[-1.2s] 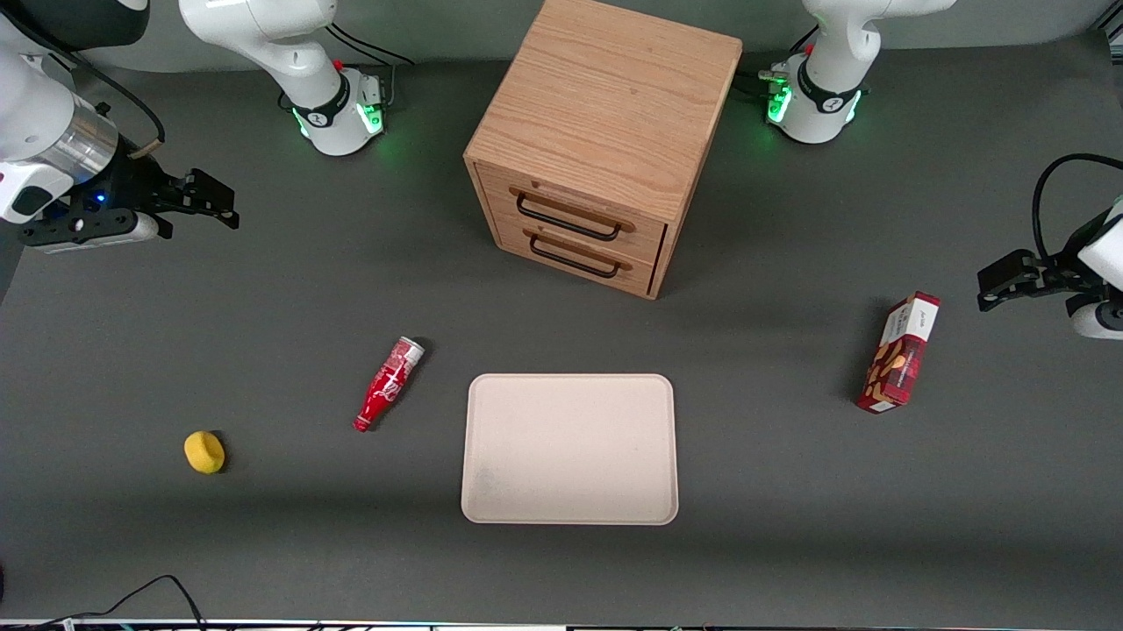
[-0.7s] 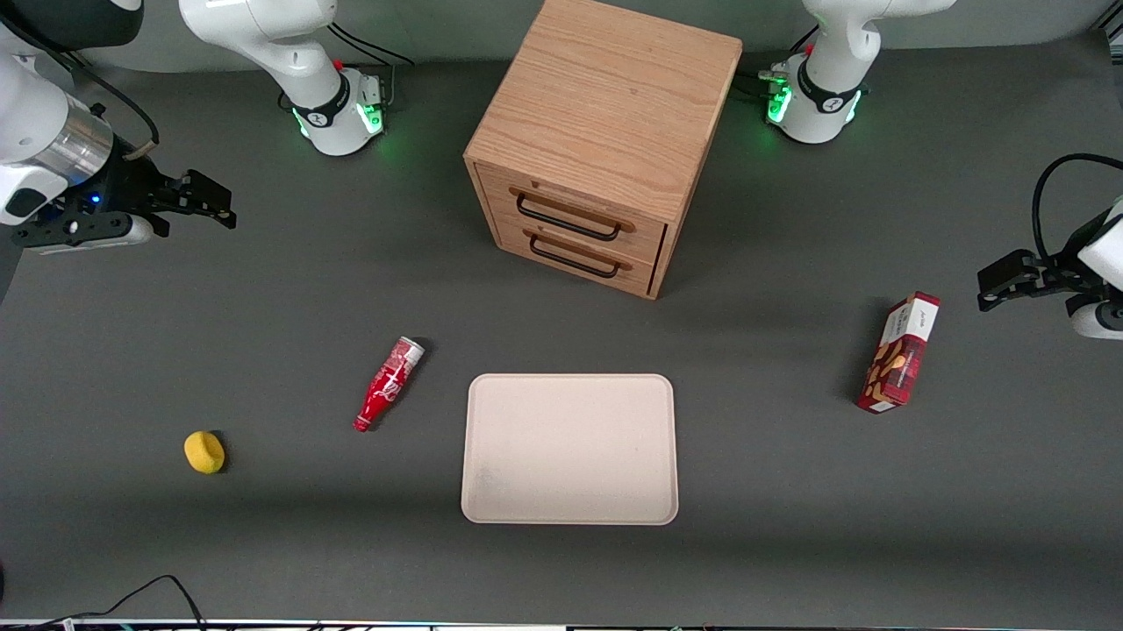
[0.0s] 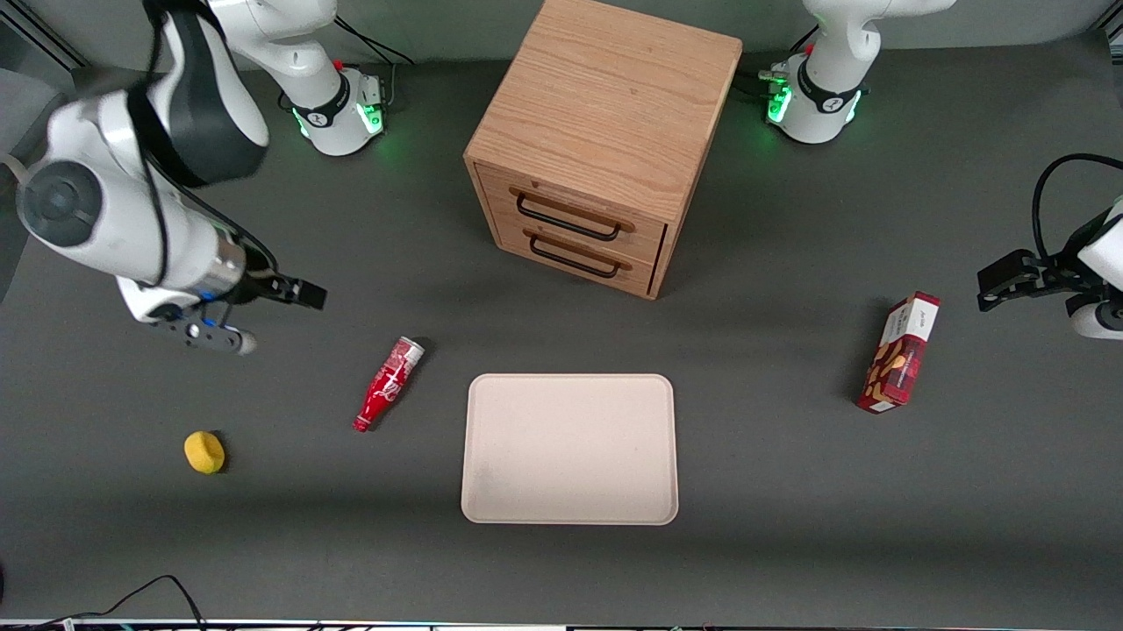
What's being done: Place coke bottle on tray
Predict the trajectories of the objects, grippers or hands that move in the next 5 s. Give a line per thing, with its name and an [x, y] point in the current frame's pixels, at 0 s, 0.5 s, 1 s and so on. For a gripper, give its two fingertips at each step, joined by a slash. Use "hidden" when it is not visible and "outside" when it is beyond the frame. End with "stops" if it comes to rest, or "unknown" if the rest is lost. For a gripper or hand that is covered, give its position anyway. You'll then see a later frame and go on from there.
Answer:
red coke bottle: [390, 382] [390, 382] [390, 382] [390, 382] [385, 381] [376, 379] [353, 360] [281, 299] [268, 297] [394, 376] [466, 423]
gripper: [266, 291]/[320, 303] [328, 343]/[373, 361] [351, 361]/[392, 381] [367, 368]/[406, 388] [370, 369]/[407, 388] [378, 375]/[400, 386] [349, 358]/[374, 370] [265, 281]/[299, 291] [235, 283]/[273, 288] [382, 371]/[416, 371] [460, 417]/[490, 415]

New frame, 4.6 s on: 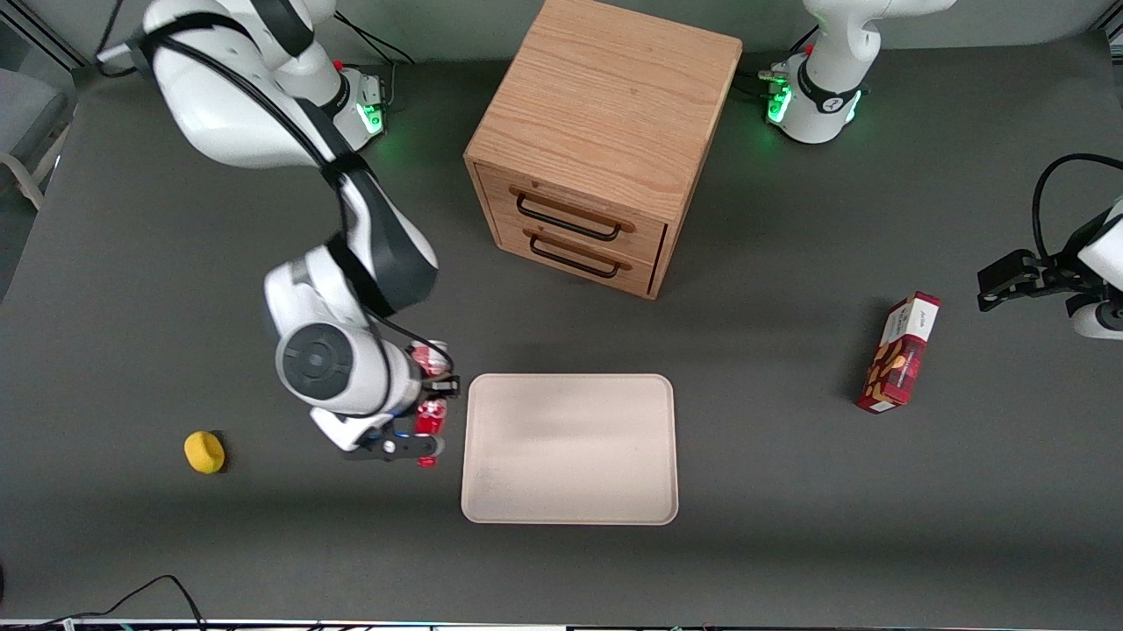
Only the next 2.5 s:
red coke bottle: [430, 401] [479, 431] [480, 438] [481, 445] [489, 445] [498, 445]
gripper: [411, 393]/[443, 392] [464, 425]/[493, 423] [467, 439]/[495, 439] [457, 443]/[500, 441] [454, 443]/[503, 442] [413, 410]/[467, 411]

